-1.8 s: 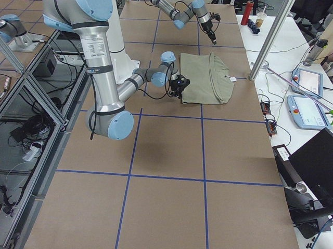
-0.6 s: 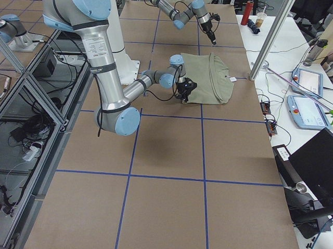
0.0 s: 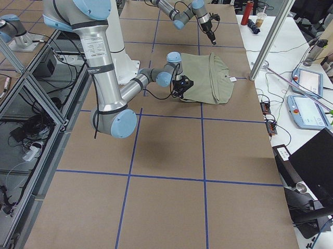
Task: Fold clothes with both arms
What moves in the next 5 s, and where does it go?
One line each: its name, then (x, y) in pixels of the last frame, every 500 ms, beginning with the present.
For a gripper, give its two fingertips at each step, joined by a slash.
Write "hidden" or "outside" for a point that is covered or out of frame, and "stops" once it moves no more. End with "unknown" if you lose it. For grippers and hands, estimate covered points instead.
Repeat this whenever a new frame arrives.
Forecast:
olive green shirt: (204, 78) (192, 82) (179, 86) (172, 88) (171, 89) (169, 89) (169, 90) (169, 90) (169, 90) (172, 88) (183, 83)
robot's left gripper: (213, 44)/(214, 45) (211, 45)/(212, 46) (203, 47)/(205, 47) (191, 50)/(193, 51) (183, 51)/(185, 51) (175, 56)/(177, 57) (173, 60)/(176, 61) (174, 61)/(176, 62) (176, 61)/(177, 62) (182, 59)/(182, 59) (208, 54)/(208, 54)
robot's right gripper: (182, 98)/(182, 98) (171, 96)/(171, 96) (146, 90)/(146, 90) (124, 86)/(122, 87) (138, 83)/(129, 88) (163, 79)/(153, 86) (170, 80)/(161, 88) stops

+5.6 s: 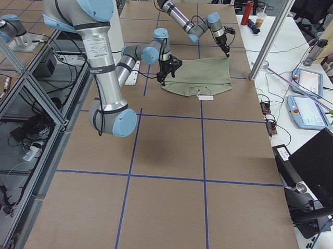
robot's left gripper: (227, 57)/(227, 57) (230, 56)/(231, 56) (222, 53)/(224, 53) (213, 45)/(214, 46) (212, 44)/(213, 45) (211, 44)/(213, 45) (211, 44)/(213, 45) (211, 43)/(212, 43) stops
robot's right gripper: (173, 78)/(164, 86) (176, 76)/(168, 83) (175, 75)/(170, 83) (169, 75)/(170, 82) (168, 74)/(171, 81) (168, 78)/(172, 84) (165, 89)/(169, 95) (169, 88)/(174, 93) (179, 77)/(183, 82) (184, 79)/(187, 85) (190, 92)/(195, 97)

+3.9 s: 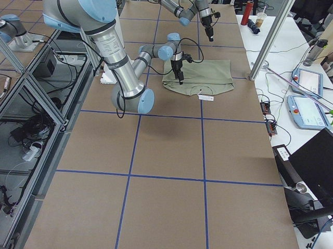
robot's right gripper: (178, 77)/(182, 83) (183, 79)/(187, 84) (190, 90)/(194, 96) (190, 91)/(195, 97) (182, 80)/(180, 88) (175, 77)/(167, 84) (170, 80)/(162, 85) (170, 81)/(161, 86) (170, 82)/(162, 87) (167, 84)/(165, 86) (166, 83)/(166, 83)

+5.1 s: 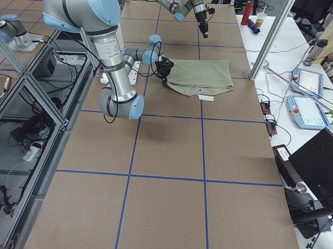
olive green shirt: (199, 76) (199, 76) (199, 76) (199, 76) (199, 76) (199, 76) (197, 76) (190, 76) (184, 76) (185, 77) (188, 77)
robot's left gripper: (205, 39)/(206, 39) (189, 45)/(191, 45) (172, 54)/(175, 55) (165, 58)/(167, 60) (163, 60)/(166, 61) (162, 61)/(164, 62) (162, 61)/(162, 62) (156, 52)/(156, 52) (153, 41)/(153, 41) (172, 40)/(172, 40) (185, 46)/(185, 46)
robot's right gripper: (166, 82)/(166, 82) (166, 80)/(166, 81) (166, 81)/(166, 81) (166, 81)/(166, 81) (166, 81)/(166, 81) (166, 81)/(166, 81) (167, 81)/(166, 81) (159, 77)/(159, 77) (156, 68)/(155, 68) (176, 66)/(176, 67) (190, 70)/(189, 70)

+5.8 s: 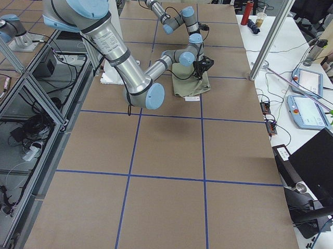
robot's left gripper: (201, 54)/(201, 55) (207, 51)/(210, 52) (206, 44)/(208, 45) (202, 24)/(201, 25) (201, 8)/(199, 10) outside/(196, 2) outside outside outside outside outside
robot's right gripper: (201, 79)/(200, 79) (217, 78)/(214, 85) (222, 91)/(219, 101) (225, 115)/(225, 128) (204, 130)/(204, 145) (192, 138)/(191, 154) (187, 140)/(185, 156) (184, 145)/(181, 161) (182, 146)/(180, 162) (181, 147)/(178, 163) (183, 145)/(181, 161)

